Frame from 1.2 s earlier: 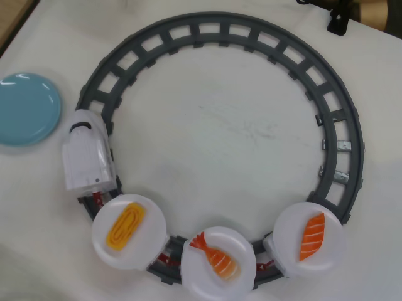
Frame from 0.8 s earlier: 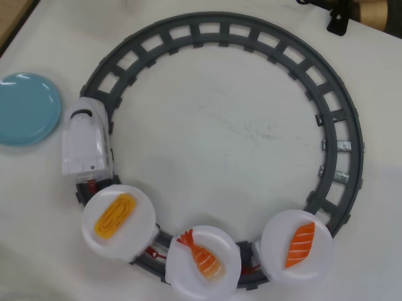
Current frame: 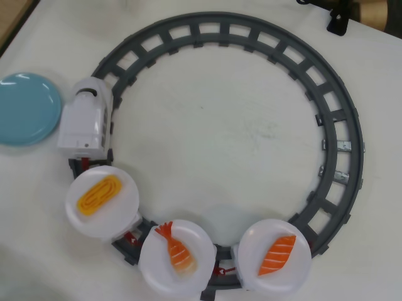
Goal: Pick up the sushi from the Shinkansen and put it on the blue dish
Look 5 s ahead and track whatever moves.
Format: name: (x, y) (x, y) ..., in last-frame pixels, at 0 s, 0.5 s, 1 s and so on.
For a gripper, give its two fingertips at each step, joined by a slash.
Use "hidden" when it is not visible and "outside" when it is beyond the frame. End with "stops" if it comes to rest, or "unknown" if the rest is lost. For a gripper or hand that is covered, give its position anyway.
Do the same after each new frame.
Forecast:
yellow egg sushi: (99, 195) (91, 180) (85, 165) (82, 150) (80, 134) (81, 119) (83, 105) (42, 88) (2, 85) (8, 102) (11, 107)
shrimp sushi: (178, 250) (162, 243) (147, 235) (133, 225) (120, 212) (110, 201) (101, 188) (94, 175) (90, 161) (86, 146) (85, 131)
salmon sushi: (277, 256) (260, 260) (242, 263) (224, 263) (205, 262) (188, 259) (172, 254) (156, 246) (141, 237) (128, 227) (116, 215)
white toy Shinkansen locomotive: (86, 119) (89, 105) (94, 93) (100, 81) (107, 71) (116, 61) (126, 52) (137, 44) (149, 37) (161, 31) (174, 26)
train car with white plate: (103, 203) (95, 189) (88, 175) (84, 160) (83, 145) (82, 130) (83, 116) (86, 103) (91, 89) (98, 76) (107, 65)
train car with white plate: (178, 258) (161, 251) (147, 243) (133, 234) (120, 223) (109, 210) (100, 197) (92, 183) (87, 169) (84, 154) (82, 139)
train car with white plate: (274, 256) (257, 262) (240, 264) (222, 264) (203, 263) (187, 260) (170, 255) (155, 248) (141, 239) (127, 229) (116, 217)
white robot gripper: outside outside outside outside (50, 123)/(51, 150) (60, 108)/(61, 136) (74, 94)/(75, 118) outside outside (1, 98)/(8, 117) (3, 98)/(10, 119)

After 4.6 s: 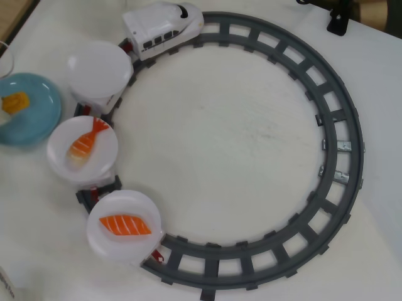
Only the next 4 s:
shrimp sushi: (85, 144) (85, 128) (86, 113) (89, 100) (94, 85) (100, 73) (107, 61) (115, 50) (124, 41)
salmon sushi: (125, 225) (114, 213) (103, 200) (95, 186) (89, 171) (84, 155) (81, 140) (81, 126) (82, 111)
white toy Shinkansen locomotive: (163, 29) (177, 25) (190, 21) (204, 20) (218, 19) (231, 20) (244, 22) (256, 25) (268, 29)
train car with white plate: (100, 73) (108, 62) (117, 52) (127, 43) (138, 34) (150, 27) (162, 21) (176, 16) (189, 13)
train car with white plate: (83, 151) (82, 136) (82, 122) (85, 108) (89, 94) (96, 82) (103, 69) (111, 58) (121, 48)
train car with white plate: (124, 227) (113, 215) (103, 202) (95, 189) (89, 174) (85, 159) (82, 145) (82, 130) (83, 116)

